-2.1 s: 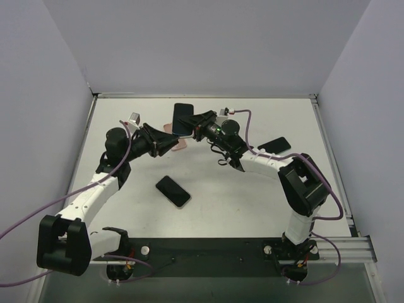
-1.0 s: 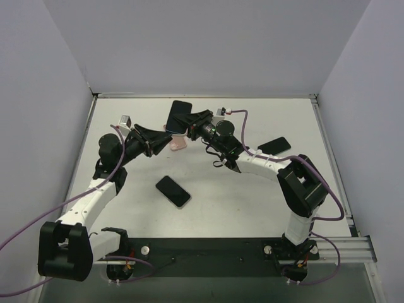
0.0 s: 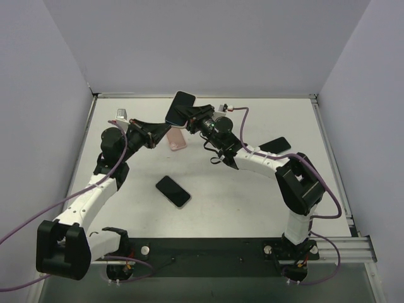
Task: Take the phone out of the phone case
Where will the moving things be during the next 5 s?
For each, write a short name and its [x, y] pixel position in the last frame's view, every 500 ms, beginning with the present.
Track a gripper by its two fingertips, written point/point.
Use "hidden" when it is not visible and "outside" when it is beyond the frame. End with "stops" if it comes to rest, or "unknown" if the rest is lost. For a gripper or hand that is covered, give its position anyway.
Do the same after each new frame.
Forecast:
beige phone in clear case: [181, 109] [175, 117] [170, 126] [177, 130] [185, 134] [186, 138] [187, 140] [187, 142] [187, 145] [188, 153] [190, 164]
robot's left gripper: [170, 124]/[170, 124] [171, 133]/[172, 132] [161, 135]/[161, 135] [170, 133]/[170, 133] [175, 138]/[176, 138] [178, 142]/[178, 142] [180, 142]/[181, 142] [181, 143]/[182, 143] [180, 144]/[180, 144] [180, 151]/[180, 151] [183, 168]/[184, 168]
robot's right gripper: [173, 108]/[173, 109] [175, 121]/[175, 125] [167, 163]/[168, 171] [175, 140]/[186, 140] [186, 153]/[202, 148] [179, 140]/[196, 137] [181, 141]/[198, 139] [183, 138]/[200, 137] [181, 138]/[197, 138] [184, 146]/[192, 146] [188, 163]/[195, 163]

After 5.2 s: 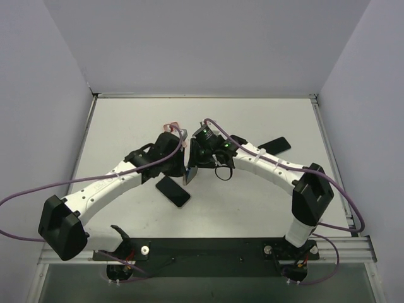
beige phone in clear case: [191, 169] [191, 172] [192, 174] [196, 173] [201, 170] [205, 168] [204, 170] [202, 172] [200, 175] [199, 177] [200, 178]
robot's left gripper: [184, 171]/[185, 171] [185, 176]/[185, 176] [185, 178]/[186, 178] [191, 171]/[191, 171] [194, 167]/[194, 167] [195, 168]/[195, 168] [194, 171]/[194, 171] [192, 172]/[193, 172] [188, 177]/[188, 177] [188, 181]/[189, 181] [189, 181]/[189, 181]
robot's right gripper: [189, 166]/[196, 166] [188, 171]/[195, 171] [186, 173]/[193, 173] [191, 182]/[200, 182] [197, 175]/[207, 176] [201, 166]/[211, 167] [198, 168]/[209, 169] [196, 170]/[207, 171] [192, 176]/[202, 177] [194, 181]/[200, 182] [195, 182]/[200, 183]

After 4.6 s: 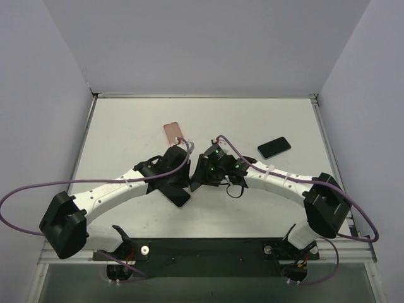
beige phone in clear case: [199, 177] [200, 178] [203, 180] [211, 184] [214, 185] stops
robot's left gripper: [188, 181]/[189, 181] [189, 181]/[189, 181] [191, 182]/[191, 182] [194, 176]/[195, 177] [198, 166]/[198, 166] [202, 175]/[203, 175] [207, 190]/[222, 203] [212, 196]/[221, 211] [213, 195]/[219, 205] [218, 200]/[218, 200] [216, 192]/[216, 192]
robot's right gripper: [194, 181]/[200, 182] [195, 182]/[200, 183] [198, 183]/[201, 184] [217, 196]/[219, 196] [240, 209]/[240, 209] [241, 195]/[249, 198] [248, 185]/[257, 189] [250, 185]/[258, 189] [250, 184]/[258, 188] [250, 180]/[258, 185] [251, 184]/[259, 189]

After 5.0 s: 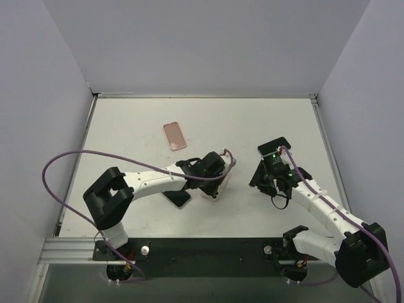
robot's left gripper: [216, 192]/[216, 192] [202, 180]/[203, 180] [199, 183]/[204, 183] [197, 186]/[207, 186] [197, 180]/[210, 184] [196, 177]/[208, 182] [221, 192]/[233, 203] [221, 195]/[231, 203] [207, 197]/[216, 204] stops
robot's right gripper: [251, 185]/[259, 189] [223, 196]/[232, 200] [216, 194]/[219, 195] [219, 194]/[220, 194] [219, 185]/[220, 186] [222, 179]/[223, 180] [244, 177]/[252, 182] [249, 182]/[258, 187] [259, 174]/[266, 181] stops

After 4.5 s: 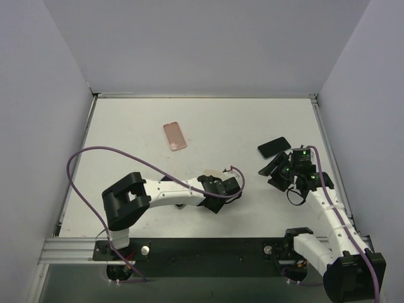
beige phone in clear case: [211, 187] [211, 187] [211, 187] [210, 187] [208, 186] [206, 185] [207, 185] [207, 184] [207, 181] [207, 179] [205, 176]
robot's left gripper: [202, 196]/[213, 205] [205, 198]/[215, 206] [207, 197]/[214, 203] [210, 198]/[214, 202] [211, 199]/[214, 201] [207, 198]/[208, 198] [205, 190]/[220, 199] [198, 190]/[210, 200] [205, 194]/[206, 194] [204, 192]/[204, 192] [204, 184]/[204, 184]
robot's right gripper: [260, 173]/[267, 179] [260, 173]/[267, 180] [260, 173]/[267, 180] [260, 173]/[267, 180] [260, 173]/[267, 180] [259, 173]/[267, 180] [259, 174]/[266, 181] [259, 174]/[266, 181] [259, 174]/[266, 181] [259, 174]/[266, 181] [233, 183]/[241, 188]

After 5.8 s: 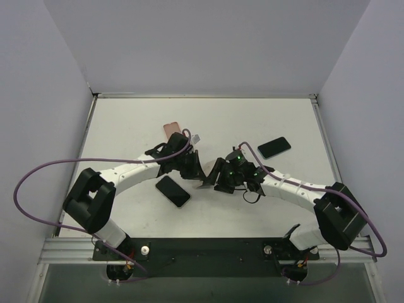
beige phone in clear case: [205, 174] [199, 168] [194, 167] [191, 167] [191, 167] [191, 167] [191, 167] [191, 167] [194, 168] stops
robot's left gripper: [206, 179]/[206, 179] [202, 177]/[202, 177] [201, 174]/[201, 174] [208, 167]/[208, 167] [190, 153]/[209, 152] [180, 173]/[201, 174] [179, 177]/[200, 179] [182, 176]/[199, 177] [189, 181]/[203, 176] [192, 182]/[203, 174] [193, 184]/[202, 174]
robot's right gripper: [205, 183]/[213, 187] [203, 183]/[211, 187] [203, 180]/[211, 185] [207, 179]/[215, 183] [229, 180]/[237, 185] [241, 173]/[250, 178] [240, 175]/[249, 179] [240, 176]/[249, 180] [214, 180]/[222, 185] [205, 173]/[212, 178] [206, 175]/[212, 180]

